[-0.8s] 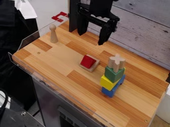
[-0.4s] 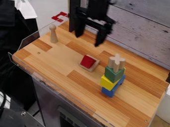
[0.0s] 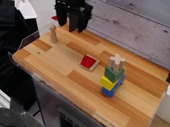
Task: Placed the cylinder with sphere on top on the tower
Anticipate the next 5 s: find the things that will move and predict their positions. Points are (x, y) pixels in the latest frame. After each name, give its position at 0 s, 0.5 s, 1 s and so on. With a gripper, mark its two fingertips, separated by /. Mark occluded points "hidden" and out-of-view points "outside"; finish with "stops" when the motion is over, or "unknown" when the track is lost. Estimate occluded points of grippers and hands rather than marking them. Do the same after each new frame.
wooden peg with sphere top: (53, 34) (53, 34) (53, 34) (53, 34) (53, 34) (55, 30) (84, 24) (112, 27) (125, 41) (121, 48) (122, 47)
black robot gripper: (61, 26)/(80, 32) (52, 21)/(70, 27) (41, 19)/(59, 24) (42, 27)/(59, 31) (45, 34)/(59, 37) (48, 30)/(56, 33) (76, 22)/(84, 27) (102, 25)/(112, 32) (116, 36)/(127, 44) (113, 43)/(123, 51) (114, 43)/(124, 51)

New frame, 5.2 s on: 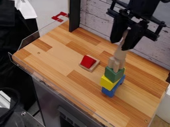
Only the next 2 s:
wooden peg with sphere top: (122, 47) (121, 44) (120, 43) (119, 45) (119, 47)
black robot gripper: (114, 43)/(124, 50) (113, 41)/(123, 48) (111, 40)/(121, 47) (111, 42)/(122, 49) (110, 44)/(123, 52)

